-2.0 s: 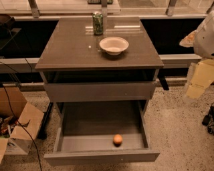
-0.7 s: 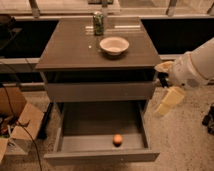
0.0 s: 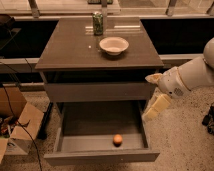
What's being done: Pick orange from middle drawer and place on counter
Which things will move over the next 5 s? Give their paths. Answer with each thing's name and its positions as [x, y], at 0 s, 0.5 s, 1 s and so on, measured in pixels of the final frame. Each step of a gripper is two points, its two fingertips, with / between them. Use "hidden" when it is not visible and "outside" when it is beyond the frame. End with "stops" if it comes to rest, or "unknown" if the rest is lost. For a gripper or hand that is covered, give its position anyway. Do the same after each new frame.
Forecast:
robot gripper with yellow fingers: [144, 119]/[146, 78] [135, 125]/[138, 89] [126, 133]/[130, 101] [117, 138]/[122, 109] [114, 140]/[120, 113] [112, 140]/[119, 116] [110, 140]/[120, 119] [109, 140]/[120, 122] [110, 141]/[122, 126] [112, 142]/[123, 129] [116, 140]/[121, 133]

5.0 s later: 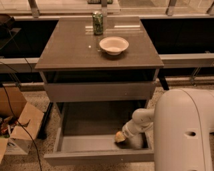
orange: [120, 136] [119, 135] [118, 126] [120, 111] [128, 91] [135, 71] [136, 63] [134, 56] [134, 45] [136, 42] [139, 50]
robot gripper with yellow fingers: [116, 140]/[121, 133] [115, 139]/[121, 132] [114, 130]/[120, 122] [116, 116]/[121, 106] [123, 97]/[128, 85] [129, 78]/[134, 65] [131, 71]/[135, 57] [129, 62]/[133, 50] [129, 52]/[133, 40] [130, 49]/[135, 37] [133, 56]/[138, 45]

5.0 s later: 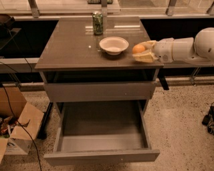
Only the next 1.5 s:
orange: [139, 50] [139, 53] [138, 52] [118, 126]
robot gripper with yellow fingers: [133, 56]/[138, 45] [132, 58]/[138, 47] [132, 58]/[137, 46] [132, 66]/[147, 37]

